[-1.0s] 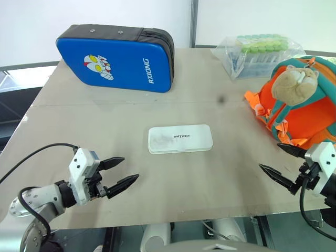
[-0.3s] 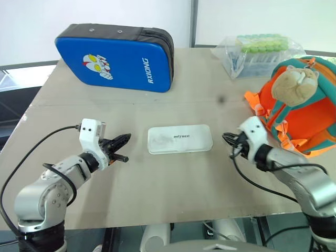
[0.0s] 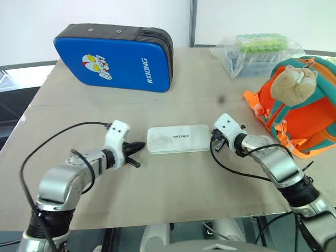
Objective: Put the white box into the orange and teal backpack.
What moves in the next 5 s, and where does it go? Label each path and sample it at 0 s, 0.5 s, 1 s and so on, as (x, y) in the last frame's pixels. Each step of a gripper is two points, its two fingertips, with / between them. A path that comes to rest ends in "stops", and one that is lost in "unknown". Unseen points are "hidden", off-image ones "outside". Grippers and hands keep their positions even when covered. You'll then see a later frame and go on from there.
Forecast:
white plastic box: (180, 139) (182, 150) (182, 150) (172, 150) (174, 138) (172, 116) (159, 100) (136, 93) (130, 90) (164, 89) (199, 89)
orange and teal backpack: (303, 105) (303, 105) (303, 105) (303, 105) (303, 105) (301, 103) (283, 99) (222, 105) (221, 104) (229, 102) (240, 103)
beige plush zipper charm: (294, 86) (294, 86) (294, 86) (294, 86) (294, 86) (285, 77) (256, 68) (200, 117) (209, 117) (214, 107) (223, 105)
left gripper: (145, 142)/(145, 144) (147, 165)/(148, 166) (147, 158)/(150, 156) (165, 153)/(169, 149) (165, 144)/(168, 140) (165, 123)/(167, 119) (155, 109)/(157, 105) (136, 107)/(136, 103) (127, 102)/(127, 101) (157, 97)/(158, 100) (189, 96)/(190, 100)
right gripper: (212, 131)/(211, 134) (217, 146)/(216, 148) (218, 137)/(217, 139) (204, 137)/(203, 140) (247, 116)/(241, 124) (266, 97)/(263, 100) (250, 83)/(248, 85) (220, 121)/(219, 124) (226, 117)/(224, 119) (229, 115)/(227, 118) (230, 118)/(229, 121)

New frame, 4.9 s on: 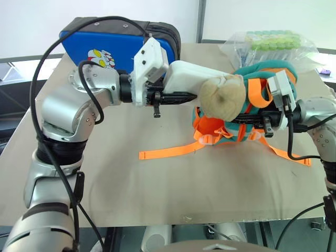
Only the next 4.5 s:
white plastic box: (206, 85) (173, 104) (182, 104) hidden hidden hidden hidden hidden hidden hidden
orange and teal backpack: (242, 103) (236, 104) (230, 107) (231, 110) (224, 105) (223, 100) (224, 97) (226, 93) (229, 101) (230, 107)
beige plush zipper charm: (222, 98) (225, 133) (202, 114) (200, 119) (200, 110) (200, 97) (183, 80) (164, 129) (164, 103) (169, 120)
left gripper: (196, 92)/(197, 97) (162, 110)/(162, 114) (171, 109)/(171, 113) (213, 107)/(215, 114) (173, 88)/(184, 106) (200, 109)/(206, 110) (180, 87)/(183, 83) (162, 132)/(164, 130) (164, 108)/(167, 108) (140, 131)/(155, 144)
right gripper: (229, 117)/(227, 119) (236, 125)/(235, 128) (225, 122)/(223, 124) (219, 124)/(217, 127) (219, 114)/(218, 117) (215, 106)/(214, 109) (225, 79)/(223, 82) (248, 65)/(246, 68) (233, 107)/(232, 110) (272, 123)/(257, 145)

